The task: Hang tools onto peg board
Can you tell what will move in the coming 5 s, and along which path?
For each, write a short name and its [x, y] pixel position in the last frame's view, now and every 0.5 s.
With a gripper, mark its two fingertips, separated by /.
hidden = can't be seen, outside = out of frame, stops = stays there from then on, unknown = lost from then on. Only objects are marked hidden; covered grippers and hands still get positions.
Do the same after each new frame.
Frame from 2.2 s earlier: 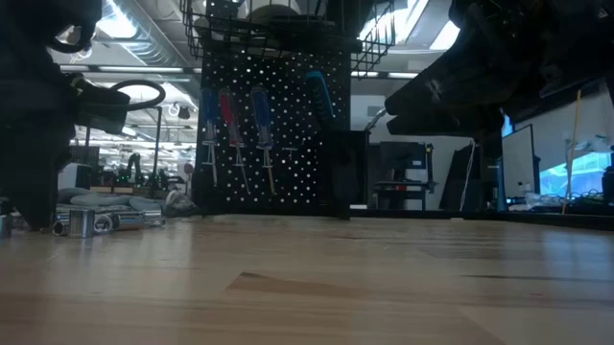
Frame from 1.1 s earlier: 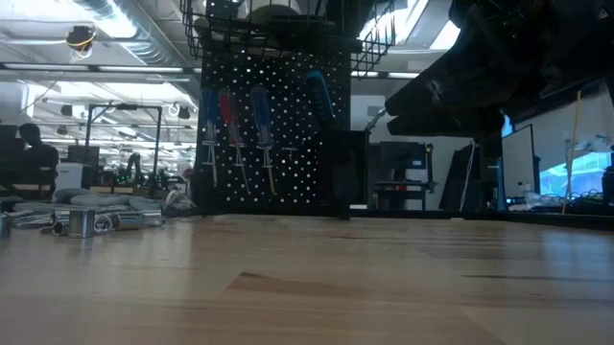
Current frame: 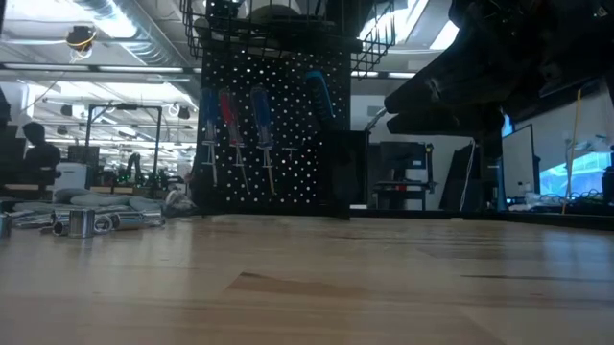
left gripper: outside outside outside outside [59, 114]/[67, 108] [20, 175]/[47, 171] [3, 204]/[24, 201] [1, 222]/[20, 217] outside outside outside

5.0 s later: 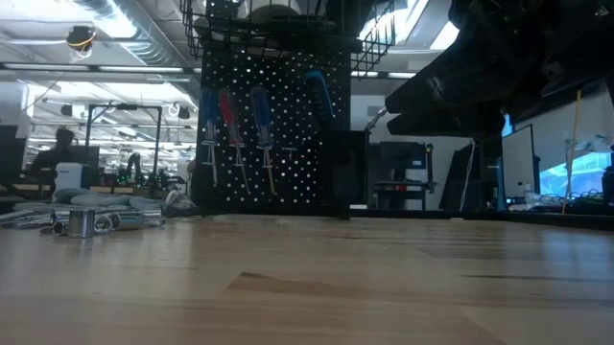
left gripper: outside outside outside outside outside outside [146, 90]/[138, 82] [91, 194]/[102, 191] [65, 240]/[86, 230] [78, 237]/[94, 228] [91, 234]/[102, 227]

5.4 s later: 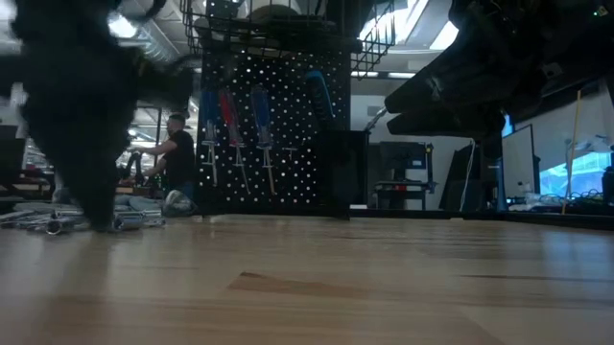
left gripper: [101, 232]/[108, 225] outside outside outside outside outside outside [106, 122]/[113, 116] [102, 148]/[112, 141] [94, 192]/[111, 183] [86, 236]/[109, 225]

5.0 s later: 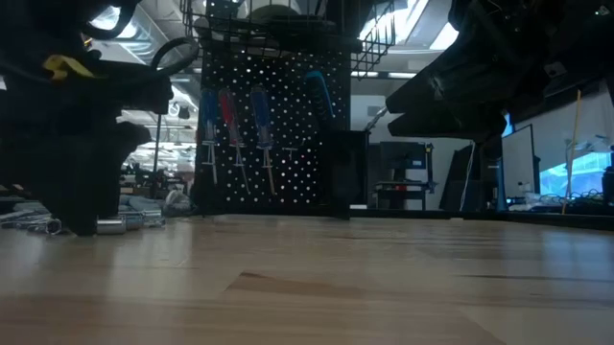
left gripper: [86, 236]/[109, 225] [98, 236]/[114, 227] [110, 236]/[119, 228] [133, 206]/[139, 200] outside outside outside outside outside [46, 58]/[134, 58] [23, 135]/[81, 130]
right gripper: [387, 104]/[389, 127] [387, 104]/[389, 127] [387, 104]/[389, 127] [387, 104]/[389, 127] [387, 104]/[389, 127] [386, 104]/[388, 127] [386, 104]/[388, 127] [387, 104]/[389, 127] [388, 104]/[389, 127] [366, 77]/[367, 107] [266, 82]/[272, 104]

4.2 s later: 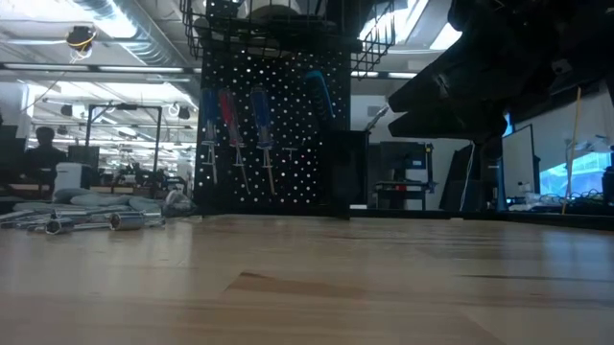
left gripper: outside [46, 58]/[134, 58] [8, 187]/[46, 177] [5, 196]/[35, 187] [2, 205]/[23, 196] [0, 212]/[16, 202] [0, 208]/[25, 199] [2, 204]/[36, 193] [5, 201]/[44, 189] stops
right gripper: [389, 103]/[389, 127] [351, 59]/[353, 93] [209, 98]/[219, 111] [176, 141]/[179, 152] [142, 183]/[139, 193] [122, 198]/[114, 205] [158, 98]/[152, 105] outside outside outside outside

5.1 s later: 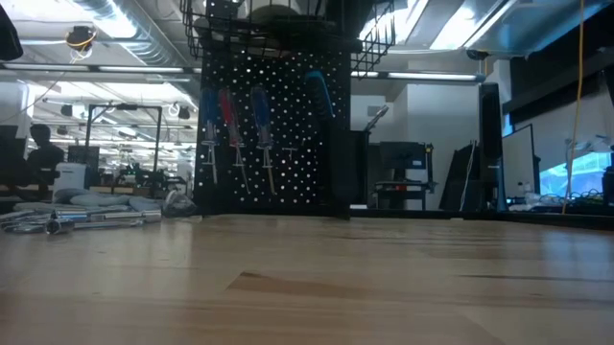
narrow chrome socket: [59, 226] [59, 226] [69, 226] [68, 226] [57, 226] [44, 207] [32, 188] [25, 176] hidden hidden hidden
left gripper: [5, 201]/[44, 189] [28, 216]/[63, 205] [53, 225]/[85, 215] [63, 218]/[91, 209] [69, 207]/[88, 198] [49, 201]/[73, 192] [29, 194]/[57, 186] [17, 191]/[48, 182] outside outside outside
right gripper: outside [267, 84]/[275, 94] [267, 128]/[275, 137] [268, 131]/[275, 141] [268, 131]/[275, 141] [268, 132]/[276, 141] [269, 132]/[278, 142] [270, 132]/[278, 142] outside outside outside

